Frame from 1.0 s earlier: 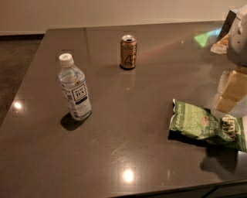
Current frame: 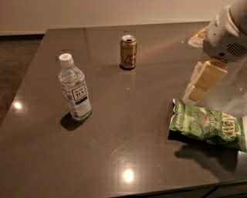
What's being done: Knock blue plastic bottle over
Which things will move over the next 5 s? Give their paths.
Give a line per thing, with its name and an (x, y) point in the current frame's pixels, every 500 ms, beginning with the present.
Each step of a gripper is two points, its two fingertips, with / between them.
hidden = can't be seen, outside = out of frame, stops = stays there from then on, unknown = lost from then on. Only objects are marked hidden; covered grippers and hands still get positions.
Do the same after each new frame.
clear plastic bottle with white cap: (75, 89) (75, 89) (75, 89) (75, 89) (75, 89) (75, 89) (75, 89) (75, 88) (75, 87) (78, 83) (89, 74)
robot gripper: (187, 102)/(189, 43) (160, 96)/(165, 40) (139, 93)/(144, 40) (121, 96)/(126, 45) (105, 101)/(110, 51) (92, 108)/(97, 55) (78, 112)/(85, 58) (68, 108)/(77, 61) (62, 94)/(73, 67) (65, 89)/(75, 64) (76, 81)/(84, 58)

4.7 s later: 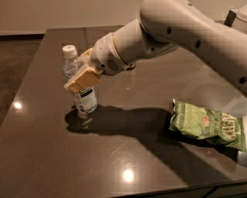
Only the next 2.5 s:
clear plastic bottle with white cap: (80, 81) (94, 70) (106, 69) (114, 73) (117, 77) (117, 81)
robot gripper: (66, 87)/(76, 63) (81, 78)/(88, 56) (94, 78)/(98, 56) (103, 82)/(106, 60) (109, 87)/(110, 66) (111, 92)/(112, 70)

